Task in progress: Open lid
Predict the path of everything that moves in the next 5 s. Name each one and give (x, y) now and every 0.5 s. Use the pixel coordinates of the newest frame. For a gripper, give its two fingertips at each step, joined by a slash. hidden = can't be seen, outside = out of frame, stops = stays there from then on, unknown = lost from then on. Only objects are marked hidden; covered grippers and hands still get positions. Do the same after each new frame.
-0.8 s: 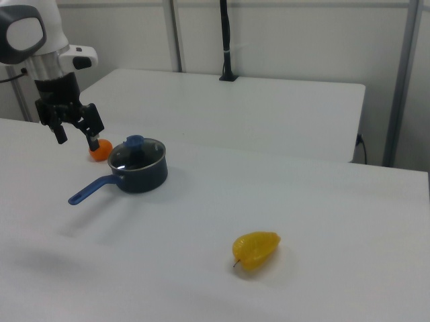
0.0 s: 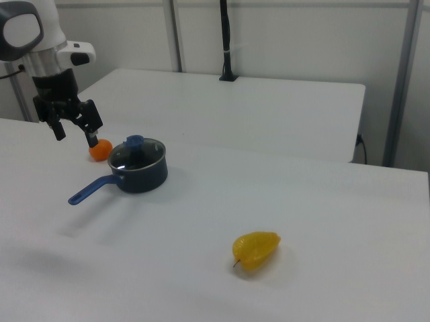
glass lid with blue knob: (136, 154) (136, 154) (136, 154) (136, 154) (136, 154) (136, 154) (136, 154) (136, 151) (135, 147) (143, 163) (164, 213)
black two-finger gripper: (60, 139)/(93, 146) (85, 133)/(116, 139) (110, 128)/(140, 132) (118, 134)/(146, 137) (120, 139)/(145, 142) (122, 141)/(144, 143) (124, 142)/(142, 145) (124, 140)/(141, 142) (123, 135)/(139, 138) (132, 151)/(147, 155) (154, 199)/(170, 204)

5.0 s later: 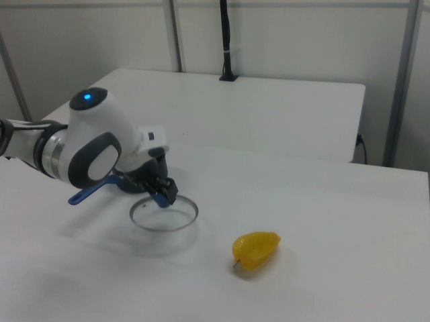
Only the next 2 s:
glass lid with blue knob: (164, 213) (151, 225) stops
black two-finger gripper: (154, 199)/(170, 204) (141, 210)/(157, 215) (126, 190)/(147, 195) (111, 170)/(138, 175) (99, 155)/(130, 160)

